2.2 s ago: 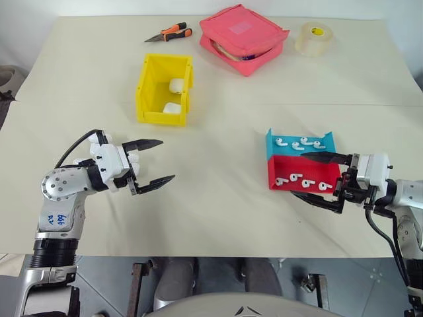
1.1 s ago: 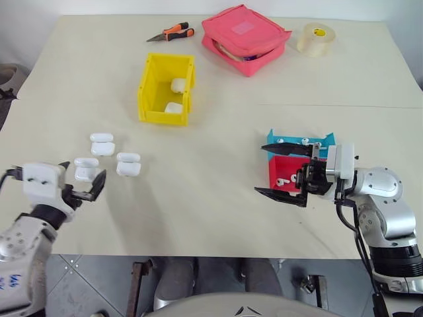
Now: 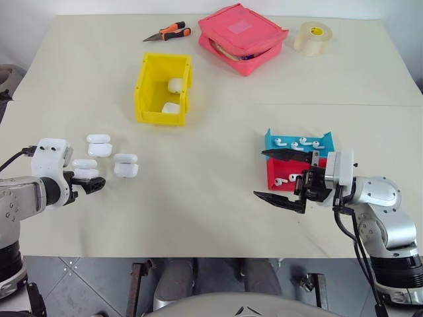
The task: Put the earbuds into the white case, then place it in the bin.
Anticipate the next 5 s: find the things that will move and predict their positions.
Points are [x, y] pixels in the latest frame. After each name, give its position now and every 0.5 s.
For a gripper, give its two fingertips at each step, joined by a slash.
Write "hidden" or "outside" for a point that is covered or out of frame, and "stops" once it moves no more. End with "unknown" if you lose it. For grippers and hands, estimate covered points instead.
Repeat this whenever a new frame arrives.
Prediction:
white earbud case: [127, 165] [127, 165] [127, 165] [127, 165] [131, 163] [133, 162] [132, 161] [133, 160] [135, 162] [139, 164] [156, 155]
white earbud case: [86, 169] [90, 168] [93, 167] [95, 166] [95, 166] [95, 166] hidden hidden hidden [95, 166] [95, 166]
left gripper: [73, 170]/[105, 181] [73, 172]/[102, 181] [80, 175]/[111, 185] [91, 178]/[128, 191] [110, 166]/[145, 177] [117, 161]/[148, 176] [120, 158]/[146, 175] [124, 155]/[146, 170] [128, 158]/[148, 172] [134, 158]/[152, 173] [152, 147]/[169, 166]
right gripper: [260, 153]/[253, 192] [260, 151]/[251, 190] [259, 150]/[251, 189] [259, 149]/[252, 187] [260, 150]/[251, 188] [259, 149]/[250, 187] [260, 148]/[250, 186] [260, 149]/[250, 186] [260, 148]/[250, 186] [261, 147]/[249, 184] [268, 147]/[254, 183]

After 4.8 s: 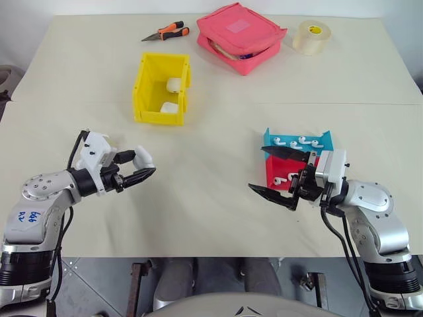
white earbud case: [143, 159] [175, 149] [243, 174] [249, 175] [255, 176] [259, 176] [260, 176] [261, 176] [262, 175] [262, 168] [262, 167]
white earbud: hidden hidden [330, 190] [330, 190] [330, 190] [331, 190] [333, 191] [335, 192] [330, 179] [299, 142] [270, 145]
red and blue tray: [302, 162] [302, 162] [309, 165] stops
left gripper: [137, 153]/[156, 169] [173, 139]/[190, 162] [251, 158]/[254, 194] [257, 159]/[259, 195] [263, 160]/[265, 195] [267, 160]/[269, 195] [268, 160]/[270, 195] [269, 160]/[271, 195] [271, 160]/[270, 195] [272, 156]/[270, 189] [270, 155]/[270, 187]
right gripper: [261, 148]/[248, 184] [278, 145]/[264, 182] [343, 161]/[323, 199] [337, 170]/[324, 200] [331, 179]/[325, 200] [328, 185]/[327, 201] [329, 186]/[328, 200] [329, 188]/[329, 198] [326, 174]/[324, 184] [297, 135]/[290, 146] [268, 137]/[261, 148]

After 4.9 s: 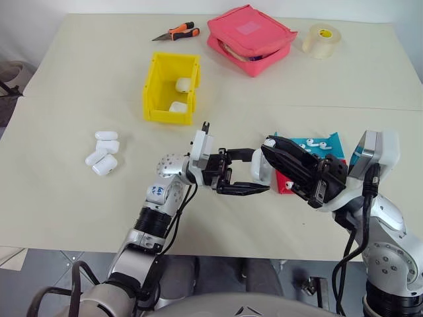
white earbud case: [262, 167] [262, 165] [262, 165] [261, 165] [255, 158] [251, 156] stops
white earbud: [270, 144] [269, 151] [268, 153] [266, 157] [259, 151] [254, 149] stops
left gripper: [270, 155]/[270, 188] [270, 154]/[271, 186] [269, 154]/[270, 185] [269, 153]/[269, 184] [262, 145]/[264, 177] [257, 143]/[261, 174] [255, 143]/[261, 173] [254, 142]/[261, 171] stops
right gripper: [268, 136]/[261, 147] [268, 143]/[260, 153] [269, 145]/[260, 155] [271, 146]/[260, 161] [354, 156]/[332, 178] [354, 134]/[336, 162] [319, 127]/[312, 155] [324, 127]/[320, 155] [322, 136]/[321, 149] [319, 139]/[319, 149] [317, 138]/[317, 146]

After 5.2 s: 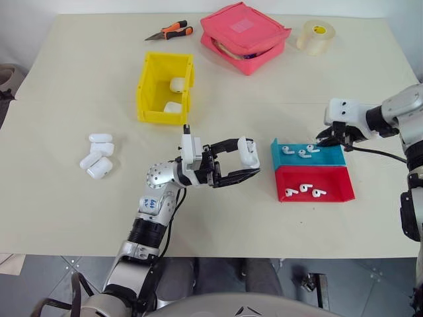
white earbud case: [249, 154] [249, 156] [250, 156] [252, 156] [254, 155] [254, 151] [241, 151] [244, 164] [243, 165] [215, 134] [165, 82]
white earbud: [321, 141] [312, 127] [275, 146] [268, 150] [261, 155] [260, 157] [246, 158] hidden hidden hidden hidden
left gripper: [253, 141]/[260, 170] [254, 142]/[260, 173] [256, 143]/[260, 174] [258, 143]/[262, 174] [261, 143]/[264, 174] [260, 139]/[263, 169] [245, 139]/[249, 168] [248, 152]/[250, 179] [247, 152]/[250, 178] [211, 123]/[225, 144] [156, 76]/[180, 82]
right gripper: [316, 137]/[317, 145] [308, 123]/[306, 132] [272, 140]/[269, 150] [266, 145]/[263, 154] [260, 149]/[257, 158] [263, 150]/[257, 166] [285, 149]/[276, 170] [253, 150]/[253, 155] [258, 164]/[258, 169] [293, 159]/[286, 171] [309, 129]/[284, 161]

